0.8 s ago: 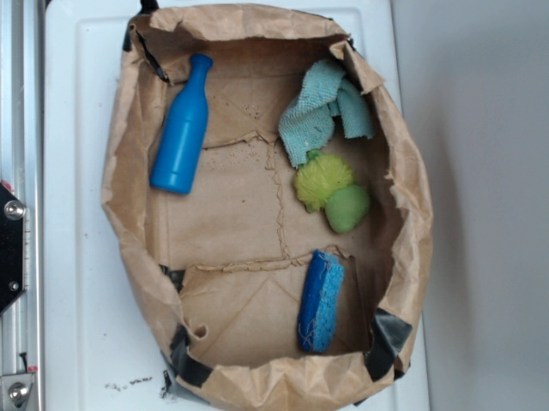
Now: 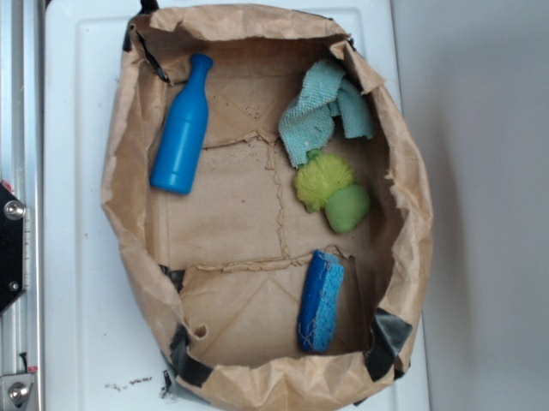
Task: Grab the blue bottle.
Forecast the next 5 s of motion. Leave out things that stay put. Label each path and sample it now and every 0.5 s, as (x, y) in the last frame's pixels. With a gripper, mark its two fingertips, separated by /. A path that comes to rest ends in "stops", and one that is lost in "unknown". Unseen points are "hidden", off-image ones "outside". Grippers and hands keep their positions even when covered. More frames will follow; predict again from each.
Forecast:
blue plastic bottle: (182, 128) (182, 128) (182, 128) (182, 128) (182, 128) (182, 128) (182, 128) (182, 128) (182, 128) (184, 128) (193, 130)
black robot gripper: outside outside outside (276, 240)/(206, 201) (297, 232)/(228, 191) (314, 214)/(248, 172) (295, 162)/(233, 123) (279, 124)/(222, 86) (228, 150)/(170, 116) (210, 158)/(153, 128) (214, 158)/(161, 131)

